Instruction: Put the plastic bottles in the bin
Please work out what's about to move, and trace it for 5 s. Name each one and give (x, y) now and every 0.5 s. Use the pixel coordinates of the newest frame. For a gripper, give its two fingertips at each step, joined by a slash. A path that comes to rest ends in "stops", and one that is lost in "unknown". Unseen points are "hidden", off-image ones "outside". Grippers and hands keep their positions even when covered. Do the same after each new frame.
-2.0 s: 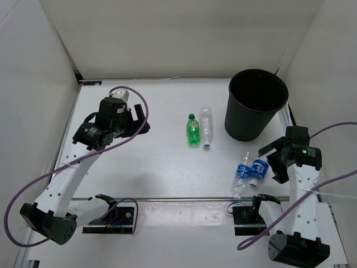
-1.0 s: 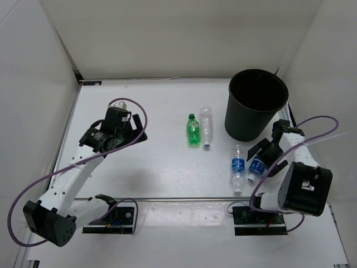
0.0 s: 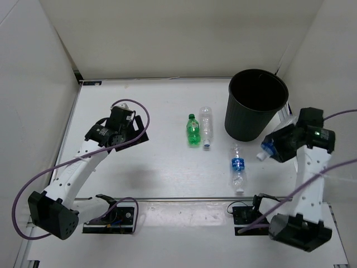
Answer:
blue-label plastic bottle: (277, 138) (297, 89) (271, 90) hidden hidden hidden hidden hidden hidden hidden hidden
blue-label plastic bottle: (238, 168) (238, 168) (238, 168) (238, 168) (238, 168) (238, 168) (237, 170) (236, 171) (238, 169) (249, 114) (269, 67)
robot's left gripper: (128, 145)/(147, 138) (130, 146)/(149, 139) (131, 147)/(149, 140) (131, 147)/(150, 141) (132, 148)/(150, 141) (130, 149)/(149, 142) (129, 152)/(148, 146) (129, 154)/(147, 147) stops
robot's right gripper: (264, 143)/(270, 156) (280, 102)/(288, 115) (259, 90)/(275, 104) (260, 112)/(279, 126) (237, 160)/(256, 169) (233, 167)/(249, 175) (239, 167)/(243, 169) (232, 164)/(250, 176) (231, 176)/(240, 182) (236, 132)/(244, 138) (261, 68)/(270, 75)

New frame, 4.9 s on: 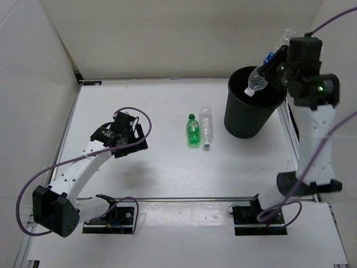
blue-label plastic bottle: (270, 61) (265, 85) (263, 100) (259, 105) (257, 106) stops
green plastic bottle: (193, 131) (193, 131) (193, 131) (194, 135) (195, 141) (195, 142) (194, 144) (193, 138) (193, 110) (213, 86) (234, 63)
clear unlabeled plastic bottle: (206, 127) (206, 127) (206, 127) (208, 127) (209, 127) (208, 127) (208, 127) (206, 127) (204, 127) (201, 127) (199, 127)
robot's left gripper: (126, 153)/(145, 147) (128, 151)/(147, 144) (167, 113)/(180, 108) (189, 116)/(203, 112) (189, 126)/(203, 121) (188, 131)/(202, 126) (190, 136)/(200, 133) (191, 136)/(199, 133) (187, 98)/(195, 94) (189, 48)/(195, 42) (222, 44)/(226, 39)
robot's right gripper: (260, 70)/(268, 77) (263, 63)/(283, 77) (251, 75)/(271, 88) (247, 90)/(266, 102) (249, 93)/(269, 104) (248, 97)/(267, 108) (247, 99)/(266, 111) (247, 101)/(267, 113) (251, 101)/(270, 113) (258, 99)/(277, 112) (265, 98)/(285, 110)

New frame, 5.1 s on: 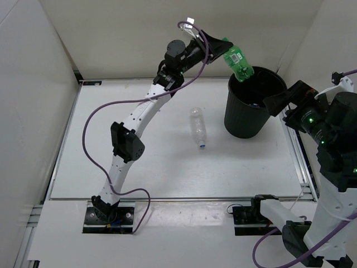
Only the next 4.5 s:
green plastic bottle: (238, 61) (244, 73) (238, 87) (253, 97) stops
clear unlabeled plastic bottle: (199, 127) (200, 127) (199, 127) (199, 127) (199, 127) (200, 127) (200, 112) (208, 66) (233, 48) (241, 69)
robot's left gripper: (227, 47)/(231, 42) (236, 61)/(241, 57) (220, 68)/(232, 61) (176, 84)/(187, 77) (182, 125)/(197, 118) (190, 126)/(205, 121) (197, 127)/(205, 124) (202, 39)/(210, 38) (230, 50)/(238, 50) (236, 62)/(251, 65)
robot's right gripper: (265, 99)/(286, 110) (267, 101)/(288, 111) (266, 102)/(287, 111) (255, 106)/(275, 116) (251, 107)/(269, 116) (249, 107)/(268, 116) (247, 110)/(266, 118) (247, 110)/(264, 119) (245, 115)/(262, 123) (242, 120)/(258, 127)

